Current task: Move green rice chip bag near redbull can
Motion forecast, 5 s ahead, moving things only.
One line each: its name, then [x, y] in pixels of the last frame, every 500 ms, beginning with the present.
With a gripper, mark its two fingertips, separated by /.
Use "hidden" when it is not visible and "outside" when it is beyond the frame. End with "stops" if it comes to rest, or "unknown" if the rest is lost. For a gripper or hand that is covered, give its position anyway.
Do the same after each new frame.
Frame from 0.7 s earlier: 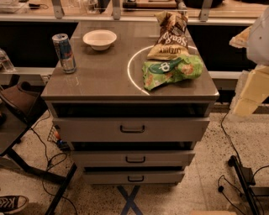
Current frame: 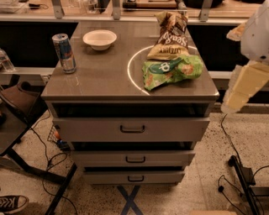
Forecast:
green rice chip bag: [171, 71] [171, 71] [171, 71] [171, 71] [171, 71] [171, 71] [171, 70] [171, 69] [171, 69] [173, 64] [167, 46]
robot gripper: [225, 111]/[227, 36] [206, 92]/[215, 22] [188, 85]/[197, 22] [174, 85]/[181, 31] [169, 86]/[176, 37] [164, 78]/[168, 50] [162, 72]/[164, 57] [162, 68]/[163, 60] [162, 67]/[163, 60] [163, 59]/[163, 52] [156, 39]/[157, 32]

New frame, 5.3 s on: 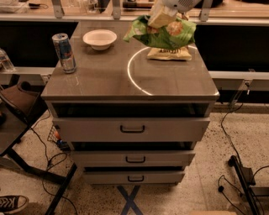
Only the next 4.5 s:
green rice chip bag: [161, 32] [140, 37] [126, 40] [115, 43] [104, 47] [98, 55] [98, 64] [97, 66] [98, 72] [98, 86]
robot gripper: [149, 25]/[150, 18] [129, 30]/[128, 21] [115, 33]/[113, 25] [105, 37]/[103, 29] [95, 41]/[92, 33] [91, 49]/[86, 41] [94, 58]/[90, 51] [93, 60]/[89, 53] [94, 65]/[90, 57] [100, 76]/[83, 41]

